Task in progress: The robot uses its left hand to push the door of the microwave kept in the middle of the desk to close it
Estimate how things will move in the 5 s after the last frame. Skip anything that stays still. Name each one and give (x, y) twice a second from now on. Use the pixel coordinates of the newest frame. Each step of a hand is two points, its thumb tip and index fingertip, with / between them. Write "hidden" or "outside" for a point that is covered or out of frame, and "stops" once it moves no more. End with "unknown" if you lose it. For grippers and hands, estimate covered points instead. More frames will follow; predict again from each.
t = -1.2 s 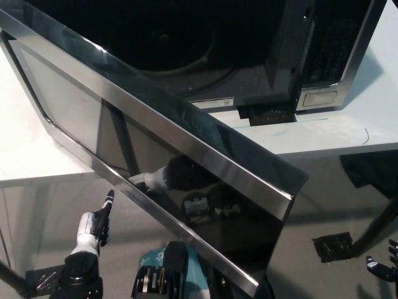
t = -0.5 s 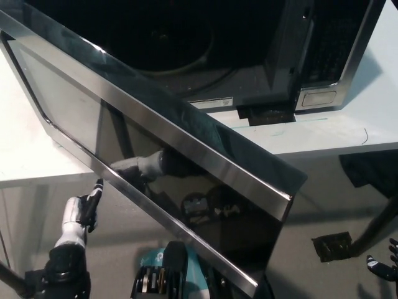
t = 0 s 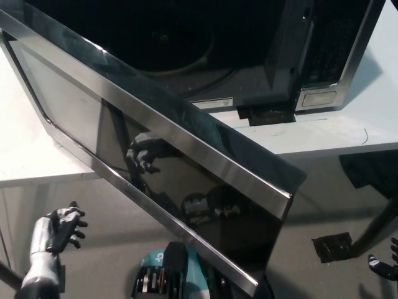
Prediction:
microwave door with dark glass and steel frame: (153, 141) (153, 141) (164, 109) (171, 77) (169, 64) (170, 61) stops
left robot hand: (74, 204)/(84, 214) (62, 176)/(57, 150) (136, 150)/(135, 110) (201, 123)/(210, 85) (218, 95)/(228, 61) (236, 79)/(236, 41) (248, 71)/(247, 32) (227, 85)/(230, 48) (180, 144)/(175, 108) (119, 208)/(85, 161) (116, 237)/(83, 212)
right robot hand: (371, 256)/(392, 239) (384, 247)/(397, 234) (387, 246)/(397, 234) (387, 248)/(397, 236) (385, 254)/(397, 241) (380, 265)/(397, 250) (376, 272)/(397, 255) (377, 274)/(397, 257) (379, 271)/(397, 255) (381, 265)/(397, 250) (382, 262)/(397, 248)

